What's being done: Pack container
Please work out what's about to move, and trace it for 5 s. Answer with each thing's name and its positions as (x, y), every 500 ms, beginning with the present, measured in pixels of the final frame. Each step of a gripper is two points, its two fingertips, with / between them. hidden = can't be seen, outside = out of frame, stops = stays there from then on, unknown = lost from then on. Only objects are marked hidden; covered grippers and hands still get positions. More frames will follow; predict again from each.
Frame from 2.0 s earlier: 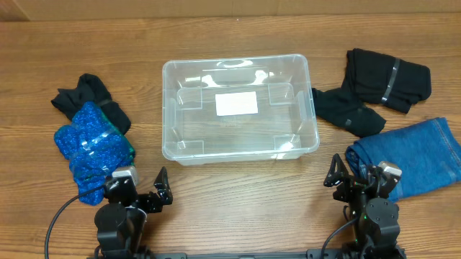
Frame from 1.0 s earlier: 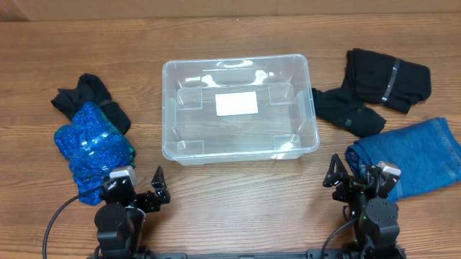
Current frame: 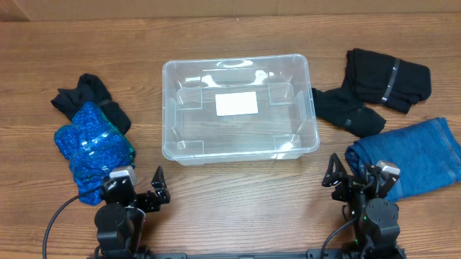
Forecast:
blue sequined garment: (94, 151) (94, 151) (95, 151) (97, 152) (101, 150) (108, 109) (233, 96) (208, 118) stops
small black garment: (93, 109) (93, 109) (93, 109) (93, 109) (93, 109) hidden (93, 109) (93, 109) (93, 109) (97, 110) (103, 112)
robot's left gripper: (124, 174)/(159, 168) (111, 160)/(149, 150) (100, 148)/(138, 130) (61, 176)/(84, 146) (93, 164)/(96, 161) (104, 107)/(106, 106) (231, 100)/(233, 99) (194, 113)/(229, 106) (72, 109)/(105, 82) (67, 144)/(90, 118) (90, 124)/(103, 110)
robot's right gripper: (333, 155)/(365, 162) (337, 135)/(374, 144) (347, 119)/(390, 129) stops

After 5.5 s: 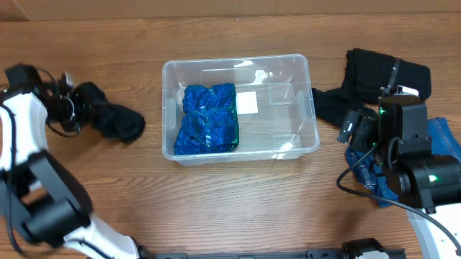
small black garment: (109, 114) (228, 115) (266, 119) stops
small black garment: (347, 111) (347, 111) (347, 111) (347, 111) (347, 111) (347, 111) (347, 111) (330, 99) (270, 88) (259, 111) (260, 113)
robot's left gripper: (103, 104)/(103, 104) (245, 84)/(246, 84) (249, 113)/(279, 115) (142, 84)/(183, 74) (104, 99)/(145, 82) (104, 99)/(145, 82) (104, 99)/(145, 82) (94, 101)/(137, 86) stops
robot's right gripper: (349, 118)/(393, 129) (349, 118)/(392, 129) (347, 119)/(390, 129) (350, 94)/(392, 109) (347, 78)/(356, 112) (340, 93)/(343, 126) (339, 99)/(342, 127) (363, 72)/(364, 73) (270, 101)/(271, 100) (276, 101)/(313, 91) (271, 123)/(271, 123)

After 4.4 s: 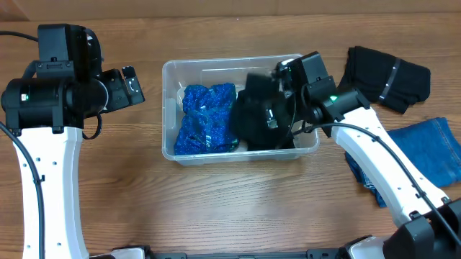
small black garment: (259, 110) (260, 113) (261, 114) (261, 114) (261, 114) (261, 114) (261, 114) hidden hidden hidden (274, 117)
large folded black garment: (385, 78) (385, 78) (385, 78) (385, 78) (385, 76) (375, 78) (345, 78) (267, 110) (252, 113) (250, 114) (256, 112)
robot's right gripper: (269, 108)/(303, 96) (276, 107)/(276, 107) (278, 71)/(306, 68) (375, 70)/(382, 101) (372, 74)/(371, 104) (362, 87)/(362, 88) (347, 78)/(348, 79) (255, 133)/(256, 132) (237, 124)/(238, 123) (253, 110)/(261, 103) (251, 132)/(259, 128)

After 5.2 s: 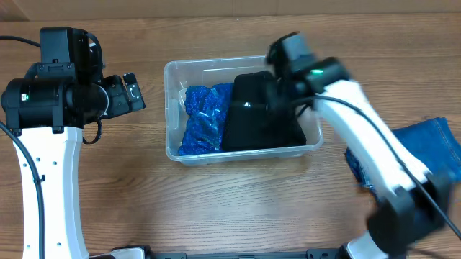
folded blue jeans: (406, 160) (406, 160) (406, 159) (408, 135) (379, 79) (299, 58) (249, 81) (244, 95) (242, 106) stops
robot's right gripper: (269, 92)/(291, 86) outside (418, 160)/(428, 193) (404, 151)/(405, 159) (365, 49)/(372, 50) (290, 48)/(291, 58) (251, 75)/(253, 84) (212, 35)/(210, 67) (211, 41)/(219, 69) (264, 98)/(296, 110) (267, 107)/(299, 118)

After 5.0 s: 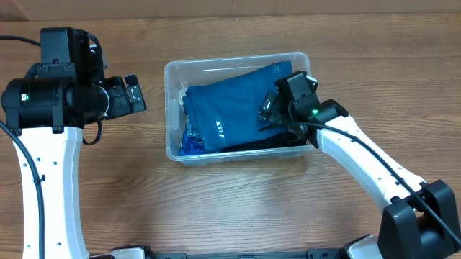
robot's left gripper: (96, 110)/(139, 95) (105, 85)/(149, 84) (100, 91)/(146, 90) (100, 176)/(144, 168) (103, 181)/(147, 172) (103, 181)/(147, 173) (103, 181)/(147, 173) (103, 181)/(147, 173) (103, 181)/(147, 173) (105, 181)/(146, 173) (99, 149)/(141, 143)
robot's right gripper: (267, 107)/(299, 118) (327, 67)/(368, 81) (374, 85)/(418, 100) (348, 140)/(390, 145) (350, 126)/(393, 130) (337, 133)/(383, 124) (330, 144)/(371, 139) (323, 149)/(361, 144) stops

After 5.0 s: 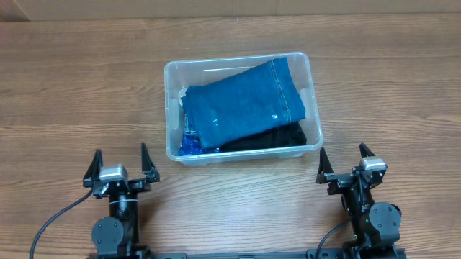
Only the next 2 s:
robot's left gripper: (99, 149)/(141, 143) (107, 156)/(146, 150) stops

